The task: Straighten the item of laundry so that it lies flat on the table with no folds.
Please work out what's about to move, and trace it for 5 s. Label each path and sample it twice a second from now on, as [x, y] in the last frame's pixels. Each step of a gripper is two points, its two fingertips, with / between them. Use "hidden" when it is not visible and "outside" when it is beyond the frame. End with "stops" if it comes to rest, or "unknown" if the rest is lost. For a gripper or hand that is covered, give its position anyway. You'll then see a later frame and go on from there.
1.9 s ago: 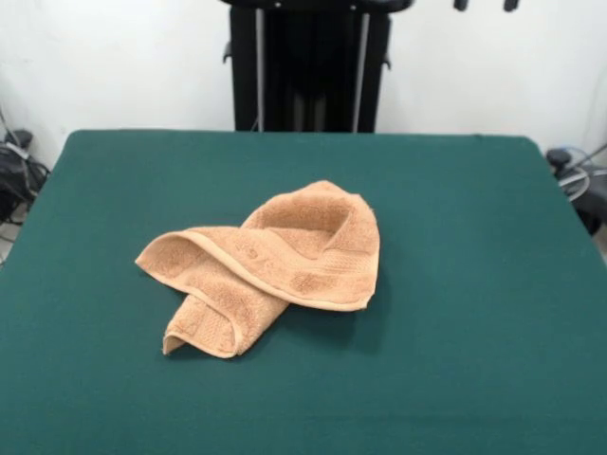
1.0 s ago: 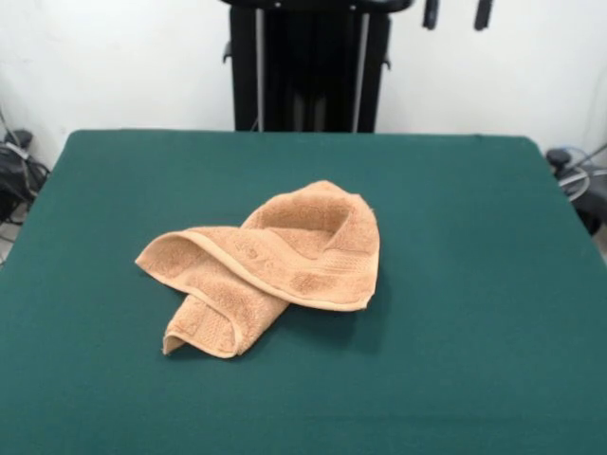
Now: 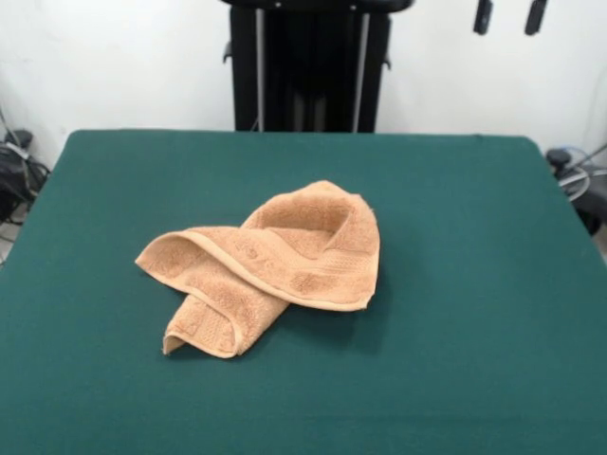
gripper: [531, 30]/[494, 31] [515, 53]/[478, 53] [511, 66]/[475, 66] [488, 84]/[450, 82] [446, 91]/[406, 88] [446, 91]/[406, 88] [449, 93]/[409, 91] [471, 114]/[431, 112] [474, 130]/[433, 127] [473, 128]/[432, 125] [482, 117]/[443, 113]

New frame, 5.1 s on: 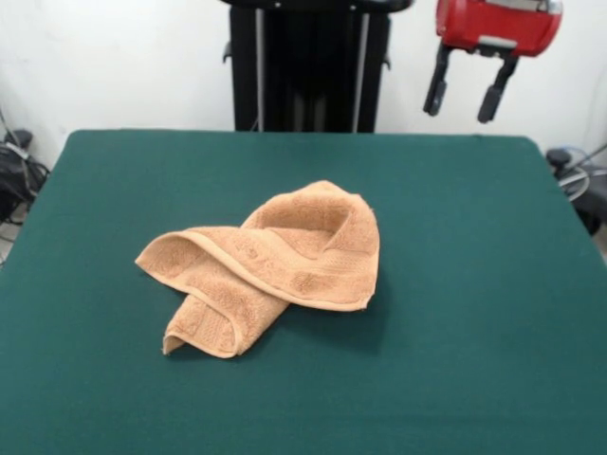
gripper: [483, 119]/[444, 115] [472, 129]/[433, 124] [462, 132]/[423, 126] [447, 155]/[408, 149] [426, 153]/[388, 147] [434, 147]/[398, 142] [430, 156]/[394, 151] [418, 175]/[383, 170] [402, 190]/[366, 184] [399, 212]/[361, 206] [405, 205]/[367, 199]

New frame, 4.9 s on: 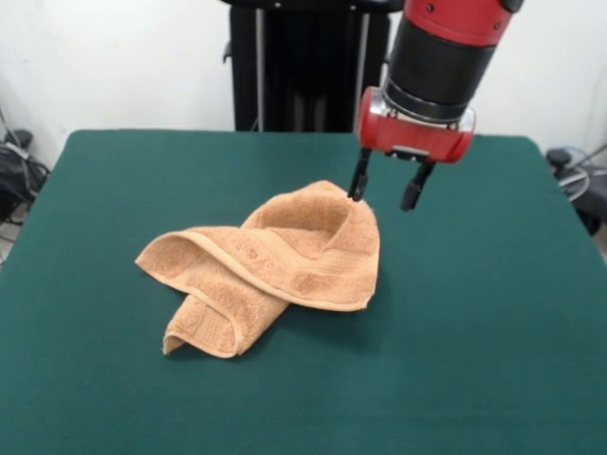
gripper: [403, 208]/[365, 202] [404, 207]/[366, 201] [400, 223]/[361, 217] [399, 243]/[359, 237] [405, 234]/[364, 228] [429, 177]/[390, 172] [428, 160]/[390, 155] [430, 177]/[392, 172] [453, 245]/[407, 238] [463, 245]/[418, 239] [452, 230]/[412, 225]

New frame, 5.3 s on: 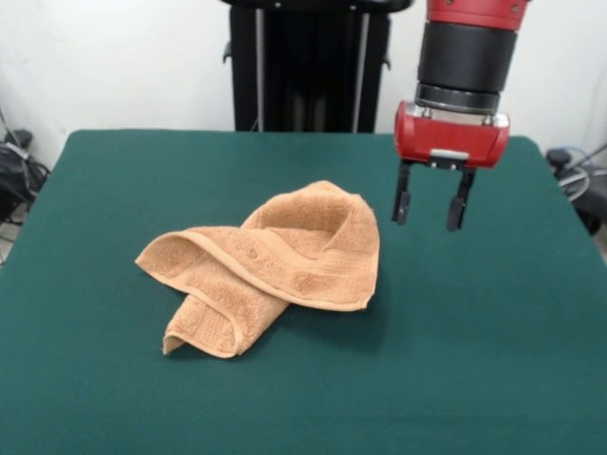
gripper: [457, 226]/[417, 222] [488, 224]/[451, 221] [475, 233]/[436, 231] [439, 244]/[398, 241] [473, 244]/[432, 244] [484, 243]/[443, 245] [473, 237]/[433, 238] [477, 227]/[438, 229] [479, 214]/[440, 217] [462, 231]/[422, 232] [450, 235]/[408, 234]

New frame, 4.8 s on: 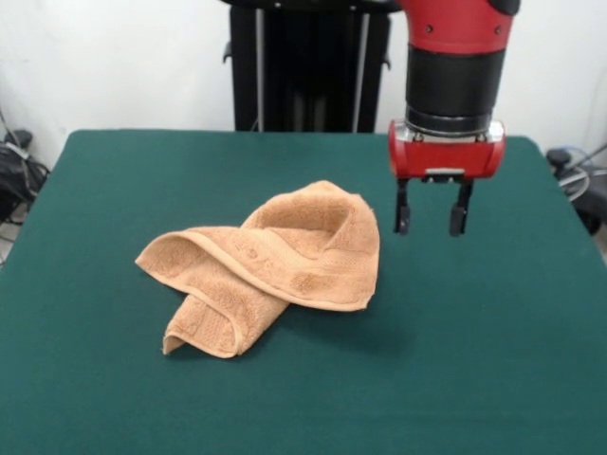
gripper: [456, 233]/[416, 233] [437, 235]/[395, 234] [354, 231]/[312, 227] [284, 212]/[246, 206] [306, 211]/[269, 207] [338, 212]/[301, 210] [342, 215]/[305, 213] [344, 219]/[308, 217] [346, 219]/[311, 217] [353, 222]/[317, 220] [367, 234]/[331, 233]

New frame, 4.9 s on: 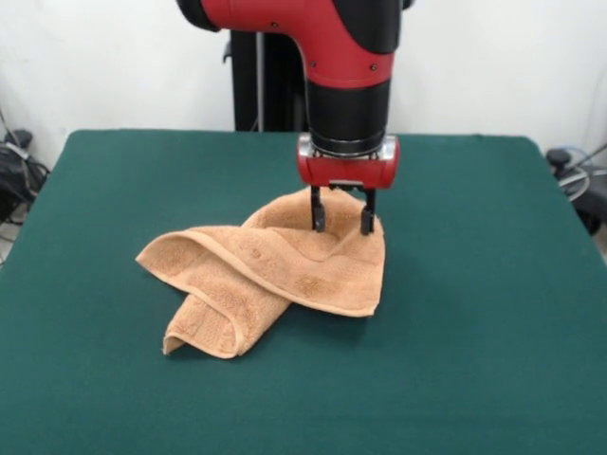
gripper: [363, 230]/[328, 229] [380, 239]/[343, 239] [393, 242]/[355, 242] [392, 246]/[353, 246] [390, 262]/[352, 262] [386, 278]/[348, 278] [378, 288]/[340, 287] [376, 293]/[339, 292] [388, 294]/[350, 293] [395, 294]/[356, 293] [395, 295]/[357, 294]

